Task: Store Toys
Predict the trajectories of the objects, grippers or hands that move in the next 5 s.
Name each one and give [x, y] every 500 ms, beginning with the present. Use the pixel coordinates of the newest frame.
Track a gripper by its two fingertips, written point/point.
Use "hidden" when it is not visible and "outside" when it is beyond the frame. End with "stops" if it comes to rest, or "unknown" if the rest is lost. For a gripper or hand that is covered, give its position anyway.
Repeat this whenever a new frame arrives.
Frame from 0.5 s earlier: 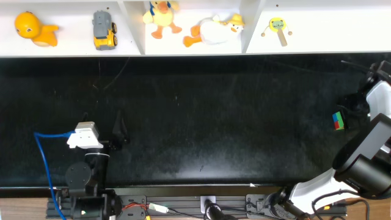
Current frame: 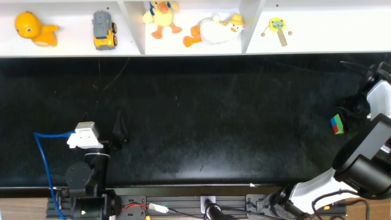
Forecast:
multicolored puzzle cube: [341, 123] [352, 94] [362, 64] [356, 41] [346, 27] [345, 25] [344, 28] stops
robot's right gripper: [341, 119]/[348, 133] [357, 107]/[366, 121] [375, 54]/[390, 64] [346, 28]/[363, 30] [343, 16]/[359, 18] [337, 21]/[353, 22] [327, 32]/[358, 34] [312, 56]/[348, 53] [260, 88]/[294, 72] [258, 94]/[291, 81] [259, 92]/[293, 79]

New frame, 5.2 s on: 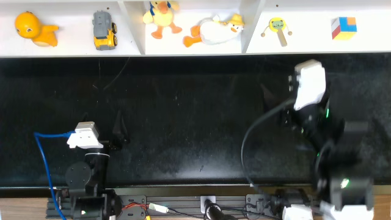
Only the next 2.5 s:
robot's right gripper: [262, 89]/[299, 74] [271, 109]/[303, 111] [271, 107]/[299, 111] stops

